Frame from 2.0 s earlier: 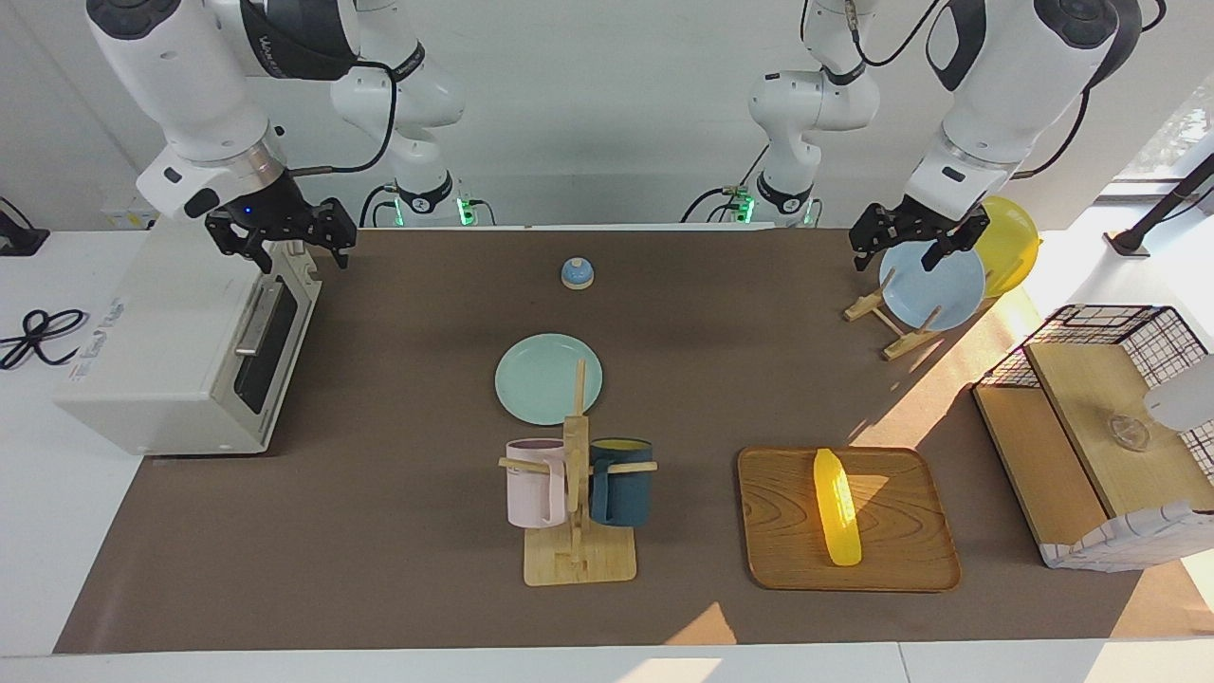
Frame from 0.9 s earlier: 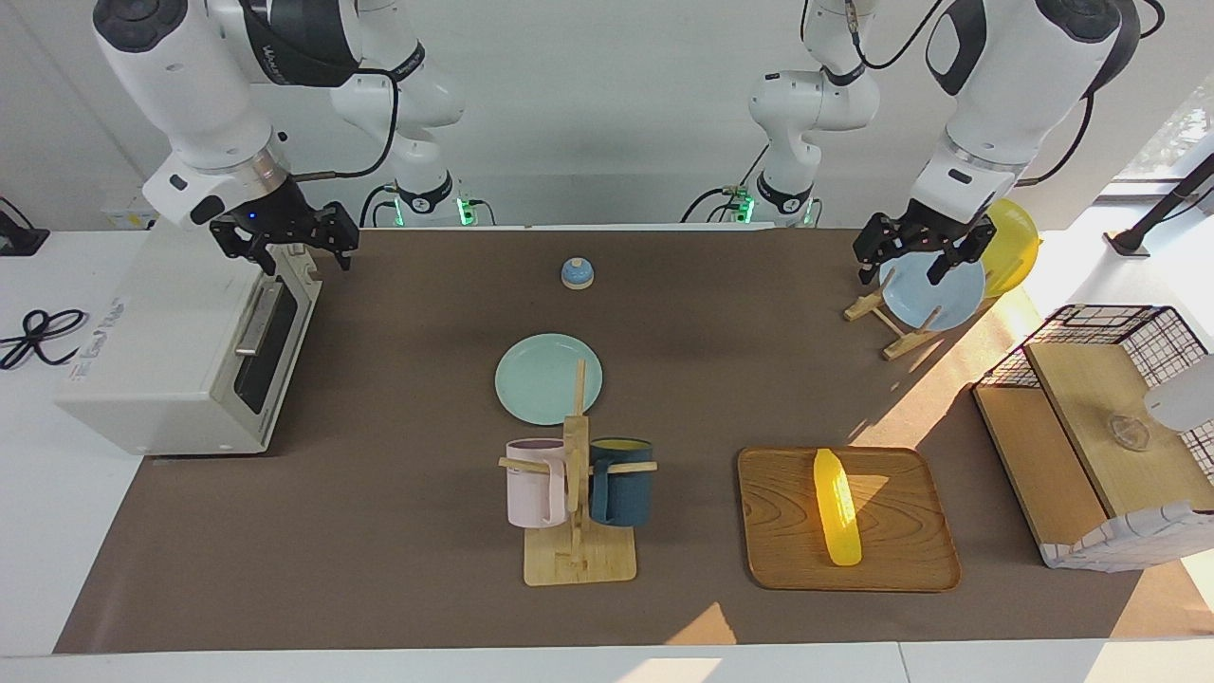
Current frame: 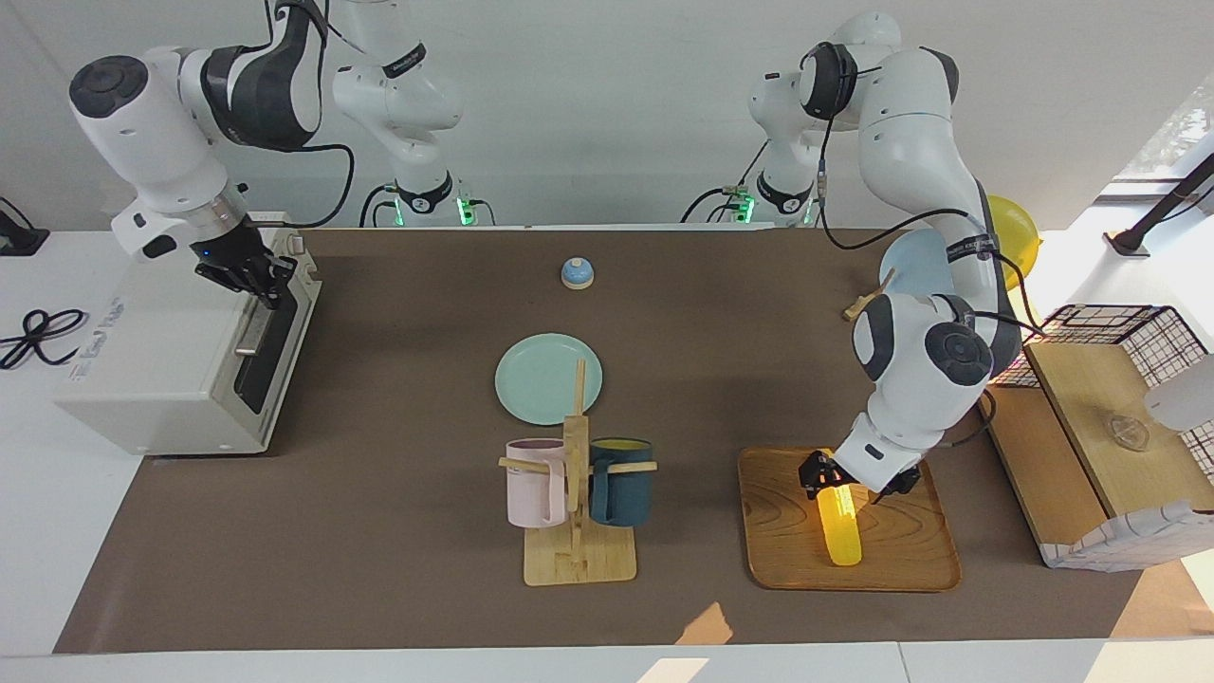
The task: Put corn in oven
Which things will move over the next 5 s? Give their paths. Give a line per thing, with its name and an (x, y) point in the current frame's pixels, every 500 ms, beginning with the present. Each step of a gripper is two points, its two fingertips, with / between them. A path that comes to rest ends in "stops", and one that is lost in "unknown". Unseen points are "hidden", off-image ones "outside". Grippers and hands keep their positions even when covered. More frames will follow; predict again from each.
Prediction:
yellow corn cob: (837, 507) (837, 507) (837, 505) (828, 477) (777, 385) (632, 357) (565, 355) (554, 362) (550, 372) stops
oven door with glass window: (275, 349) (275, 349) (275, 349) (280, 350) (309, 358) (330, 374) stops
robot's left gripper: (817, 495)/(873, 498) (807, 501)/(863, 508) (819, 503)/(853, 507) (819, 466)/(852, 470) (752, 383)/(785, 385) (612, 357)/(641, 361) (545, 360)/(573, 364) (536, 366)/(574, 370) (626, 366)/(680, 369) (801, 349)/(861, 352) (866, 279)/(928, 276)
robot's right gripper: (272, 305)/(273, 305) (268, 314)/(269, 314) (260, 313)/(261, 313) (279, 318)/(279, 318) (358, 354)/(358, 354) (384, 385)/(385, 385) (404, 389)/(405, 389) (429, 388)/(430, 388) (466, 381)/(467, 381) (594, 387)/(610, 387) (593, 396)/(617, 397)

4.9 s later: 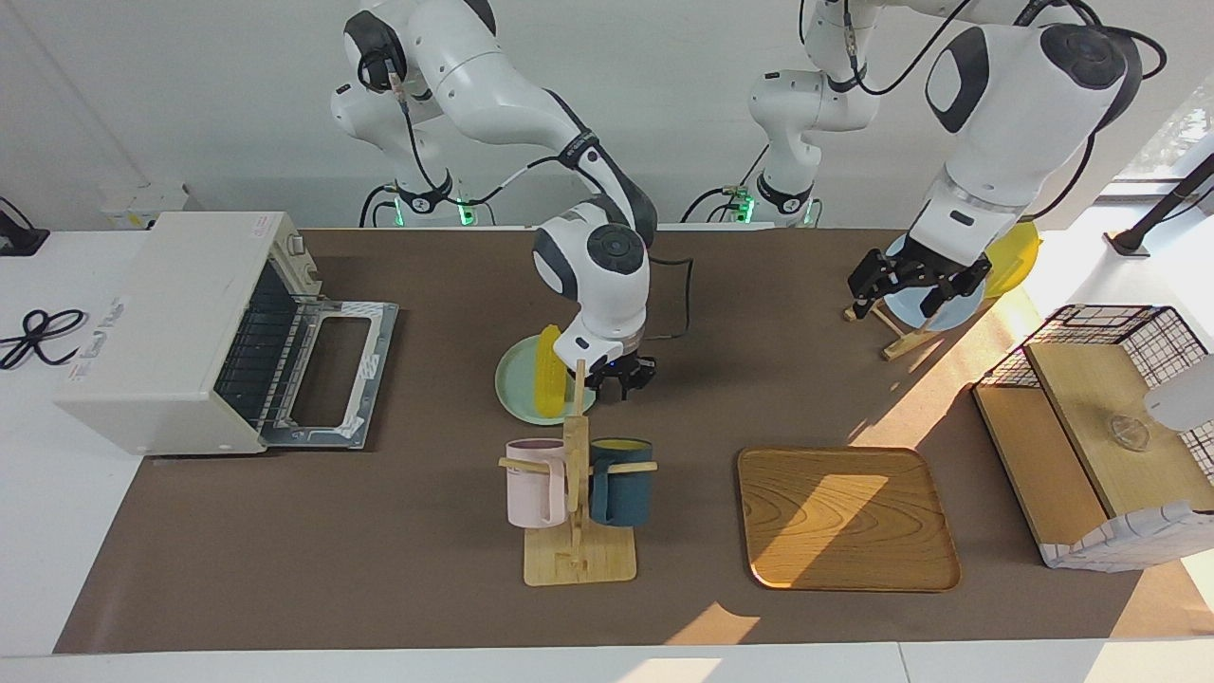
yellow corn cob: (550, 372) (550, 372) (534, 385) (460, 383) (353, 366) (254, 351) (249, 347) (263, 349) stops
light green plate: (548, 378) (548, 378) (530, 389) (465, 384) (366, 368) (271, 355) stops
robot's left gripper: (866, 306)/(928, 304) (853, 270)/(913, 269) (856, 266)/(918, 268) (861, 263)/(924, 265) stops
robot's right gripper: (596, 398)/(620, 399) (590, 393)/(607, 394) (581, 386)/(583, 386) (502, 384)/(504, 384) (376, 360)/(378, 361) (324, 346)/(326, 347) (317, 351)/(319, 351) (313, 354)/(324, 355) (334, 358)/(345, 358) (399, 378)/(399, 378) (389, 379)/(390, 379)

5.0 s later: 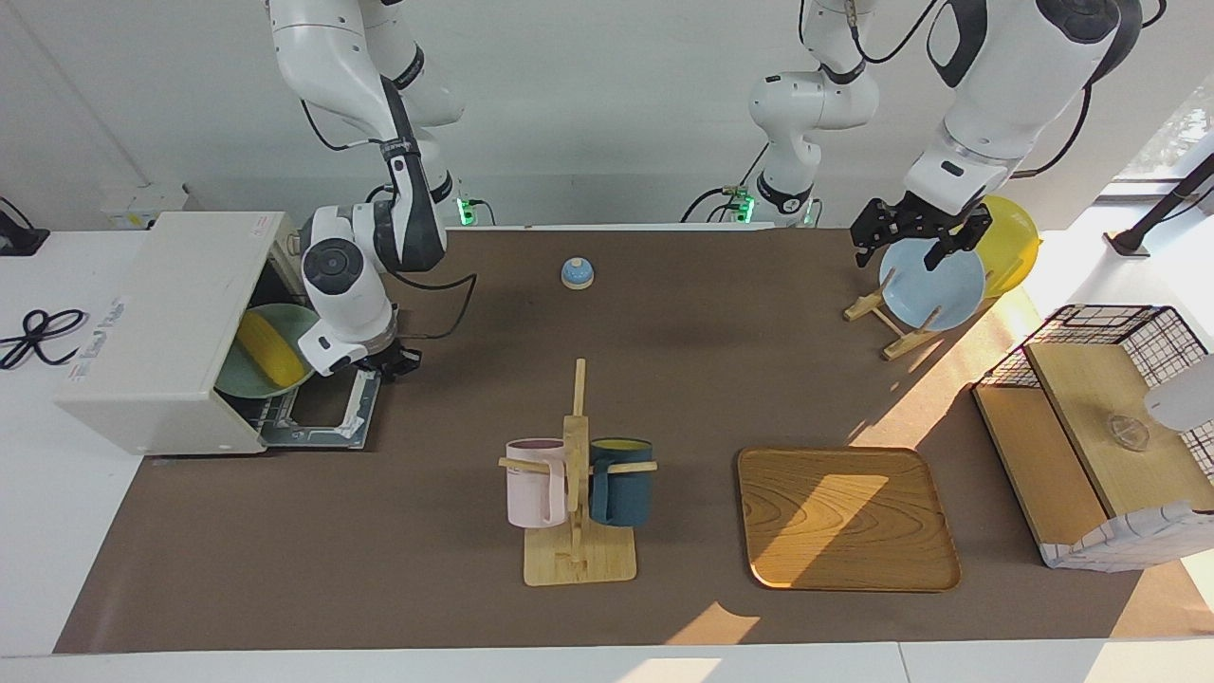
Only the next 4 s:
oven door with glass window: (330, 374) (328, 370) (308, 357) (286, 352) (275, 349) stops
robot's right gripper: (389, 379)/(390, 379) (383, 376)/(384, 376) (332, 340)/(333, 340) (282, 322)/(282, 322) (261, 293)/(274, 293) (255, 272)/(315, 267) (261, 271)/(330, 268) (281, 266)/(349, 261) (268, 266)/(336, 263)

